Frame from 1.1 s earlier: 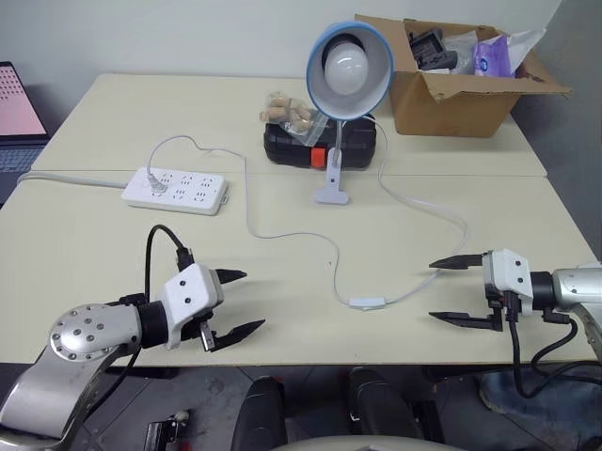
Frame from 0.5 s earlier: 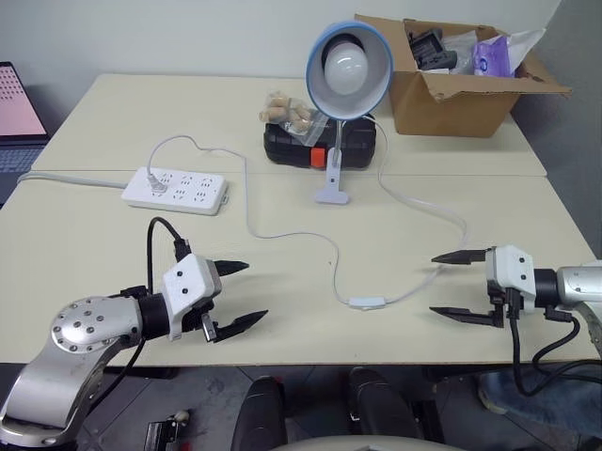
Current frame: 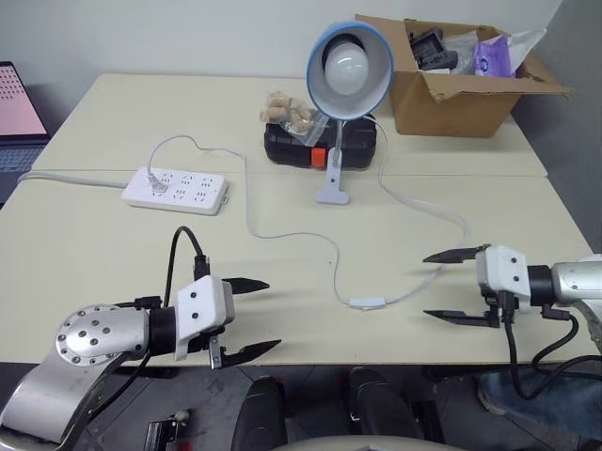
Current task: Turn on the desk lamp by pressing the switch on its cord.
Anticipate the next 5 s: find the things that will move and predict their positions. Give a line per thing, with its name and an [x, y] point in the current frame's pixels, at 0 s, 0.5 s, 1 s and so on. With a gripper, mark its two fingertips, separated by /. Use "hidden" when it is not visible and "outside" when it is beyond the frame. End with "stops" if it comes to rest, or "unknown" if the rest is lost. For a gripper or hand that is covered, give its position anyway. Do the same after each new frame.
white inline cord switch: [367, 303] [367, 303] [367, 303] [365, 298] [360, 288] [351, 286] [351, 286] [350, 285] [340, 278] [317, 261] [310, 263]
left gripper: [270, 286]/[281, 340] [291, 305]/[300, 366] [289, 313]/[299, 372] [276, 307]/[290, 361] [264, 297]/[283, 346] [262, 291]/[280, 340] [263, 288]/[280, 337] [263, 288]/[280, 337] [273, 274]/[289, 323] [297, 240]/[309, 288] [304, 239]/[313, 285]
right gripper: [422, 260]/[423, 311] [399, 272]/[404, 320] [382, 273]/[386, 315] [378, 278]/[381, 305] [378, 284]/[377, 295] [368, 276]/[370, 299] [363, 277]/[364, 299] [361, 278]/[361, 295] [353, 273]/[351, 286] [333, 256]/[329, 272] [326, 258]/[323, 273]

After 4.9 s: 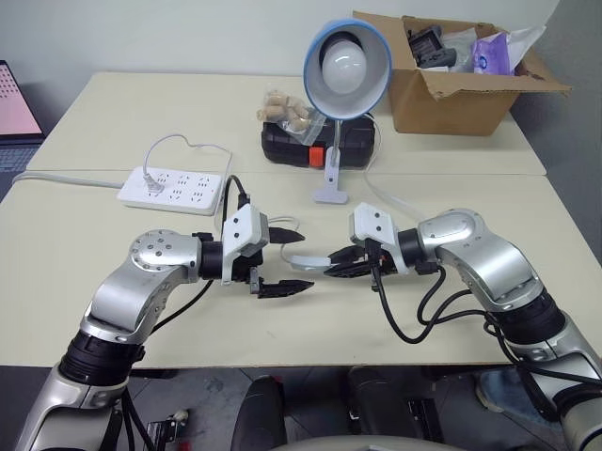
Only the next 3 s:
white inline cord switch: [310, 262] [308, 266] [308, 266] [311, 265] [316, 266] [321, 266] [325, 267]
left gripper: [305, 238]/[314, 284] [303, 243]/[309, 289] [309, 249]/[313, 279] [312, 260]/[316, 274] [301, 262]/[306, 284] [286, 264]/[293, 297] [269, 269]/[280, 309]
right gripper: [326, 257]/[324, 272] [323, 259]/[321, 274] [323, 259]/[320, 274] [326, 257]/[325, 272] [330, 255]/[329, 272] [334, 252]/[334, 271] [340, 240]/[342, 268]

